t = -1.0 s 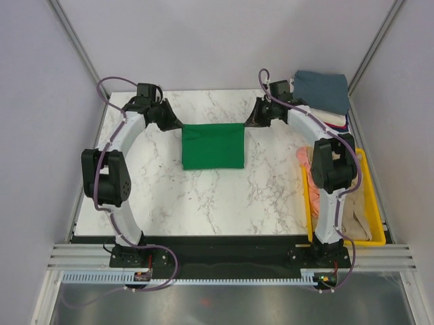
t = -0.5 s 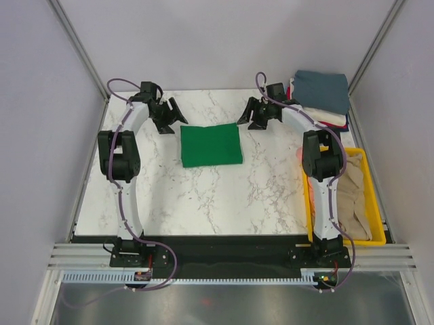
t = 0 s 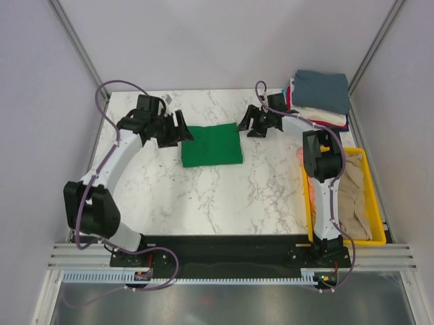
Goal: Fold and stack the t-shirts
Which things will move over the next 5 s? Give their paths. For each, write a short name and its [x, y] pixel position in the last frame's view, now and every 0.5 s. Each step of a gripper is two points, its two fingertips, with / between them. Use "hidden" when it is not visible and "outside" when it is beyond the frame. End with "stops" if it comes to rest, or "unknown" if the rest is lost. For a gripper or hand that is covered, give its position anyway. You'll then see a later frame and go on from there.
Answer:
green t-shirt: [211, 146] [209, 146] [220, 145] [277, 104] [289, 81] [299, 74] [309, 80] [317, 91] stops
robot's left gripper: [178, 144]/[193, 140] [163, 175]/[180, 173] [153, 177]/[172, 175] [154, 178]/[173, 176] stops
robot's right gripper: [236, 131]/[247, 136] [226, 136]/[227, 136] [239, 131]/[239, 131] [276, 89]/[276, 89] [299, 62]/[299, 62] [314, 52]/[314, 52] [325, 64]/[325, 64] [338, 73]/[338, 73] [338, 79]/[338, 79] [342, 77]/[351, 81] [349, 74]/[365, 82]

